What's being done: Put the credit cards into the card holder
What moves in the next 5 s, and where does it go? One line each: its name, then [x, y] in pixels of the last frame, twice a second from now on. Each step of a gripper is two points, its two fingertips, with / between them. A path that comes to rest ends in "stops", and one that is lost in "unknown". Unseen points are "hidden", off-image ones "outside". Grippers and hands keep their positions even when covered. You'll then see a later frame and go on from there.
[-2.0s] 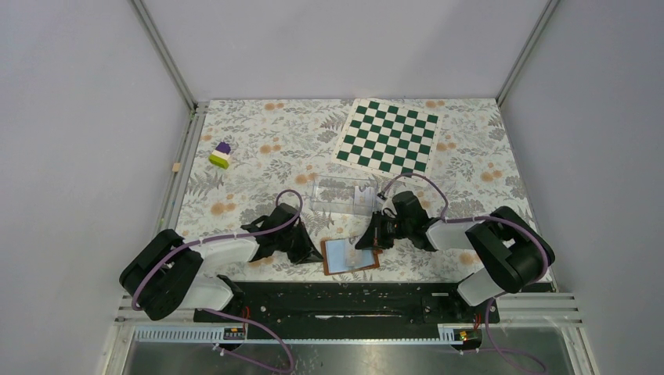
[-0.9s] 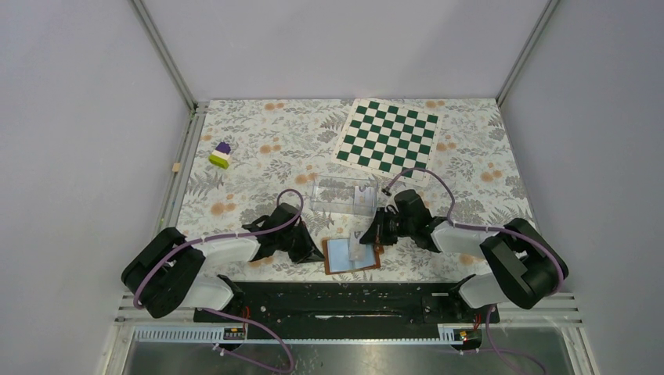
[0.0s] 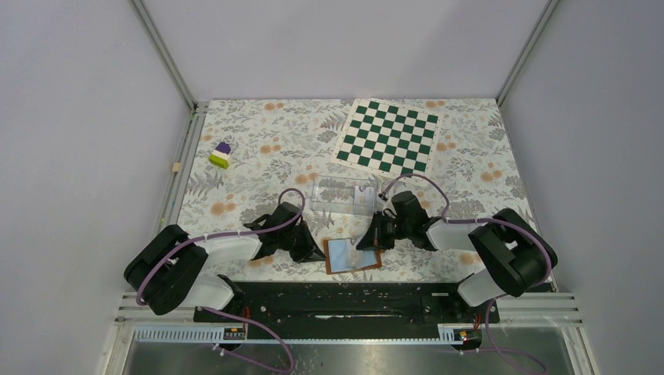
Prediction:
brown card holder: [353, 255] [354, 256] [354, 256] [358, 260] [360, 264] [360, 268] [363, 269] stops
silver credit card: [358, 254] [359, 256] [355, 257] [358, 261] [358, 266] stops
robot's left gripper: [325, 257]/[325, 257] [325, 257]/[325, 257] [325, 257]/[326, 257] [326, 257]/[326, 257] [330, 262]/[331, 262] [334, 264]/[334, 264] [332, 261]/[335, 259] [338, 256]/[344, 253] [342, 265]/[350, 261] [346, 262]/[355, 259] [347, 261]/[356, 259]
robot's right gripper: [357, 247]/[357, 247] [359, 250]/[359, 250] [353, 252]/[353, 252] [352, 255]/[361, 257] [351, 258]/[363, 259] [341, 266]/[354, 268] [343, 263]/[363, 262] [352, 264]/[368, 262] [368, 271]/[370, 270] stops

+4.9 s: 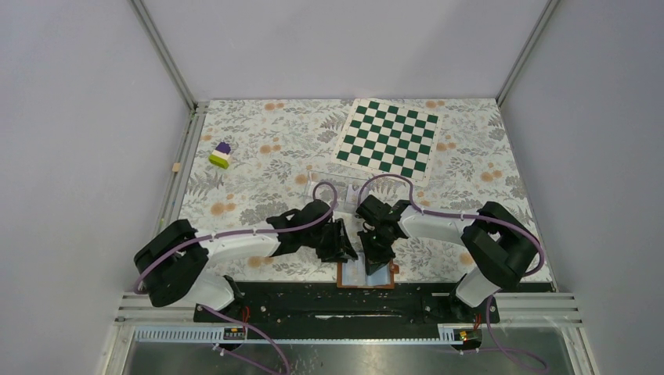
silver credit card: [355, 269] [356, 269] hidden hidden [383, 269] stops
robot's left gripper: [348, 260]/[357, 257] [345, 265]/[355, 262] [354, 262]/[361, 260] [362, 261]/[368, 259] [378, 265]/[387, 262] [385, 269]/[394, 266] [372, 208]/[378, 204] [343, 184]/[351, 181] [341, 195]/[346, 193] [348, 196]/[350, 195] [350, 196]/[351, 196]
robot's right gripper: [368, 273]/[368, 273] [368, 273]/[368, 273] [368, 273]/[368, 273] [370, 264]/[378, 263] [389, 248]/[397, 248] [392, 244]/[400, 244] [381, 217]/[397, 220] [364, 193]/[378, 197] [364, 197]/[372, 199] stops

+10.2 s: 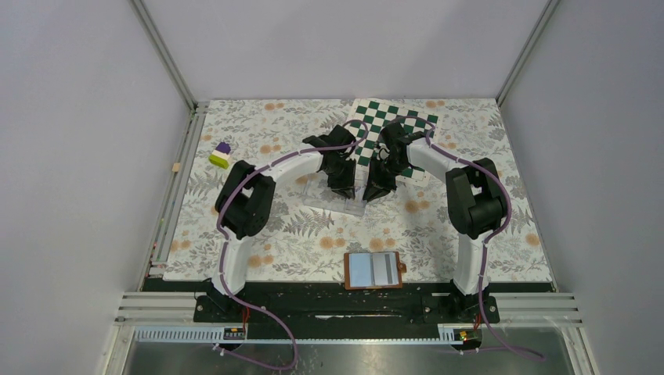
robot's left gripper: [350, 196]/[353, 196] [351, 195]/[356, 194] [346, 191]/[351, 191] [347, 197]/[352, 197] [349, 198]/[353, 198] [349, 197]/[352, 197] [351, 194]/[354, 194] [350, 197]/[354, 198] [342, 199]/[349, 200] [337, 200]/[346, 200] [336, 189]/[345, 188]

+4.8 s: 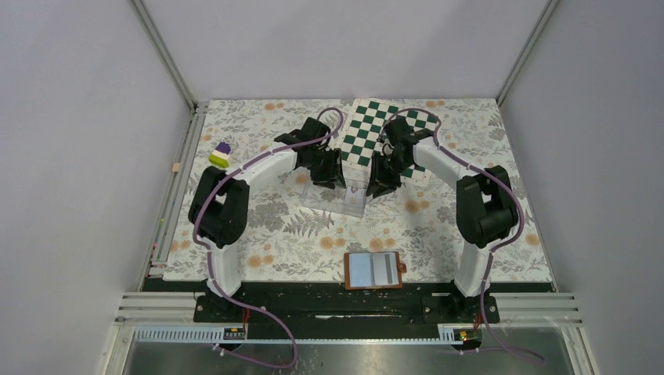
robot's left gripper: [335, 187]/[345, 186] [337, 191]/[346, 190] [339, 193]/[345, 192] [344, 198]/[346, 198] [351, 199]/[352, 198] stops
robot's right gripper: [367, 195]/[372, 196] [356, 187]/[357, 187] [363, 200]/[363, 200] [359, 201]/[359, 201] [358, 194]/[359, 194] [380, 192]/[383, 192] [372, 195]/[379, 195] [368, 199]/[374, 200] stops

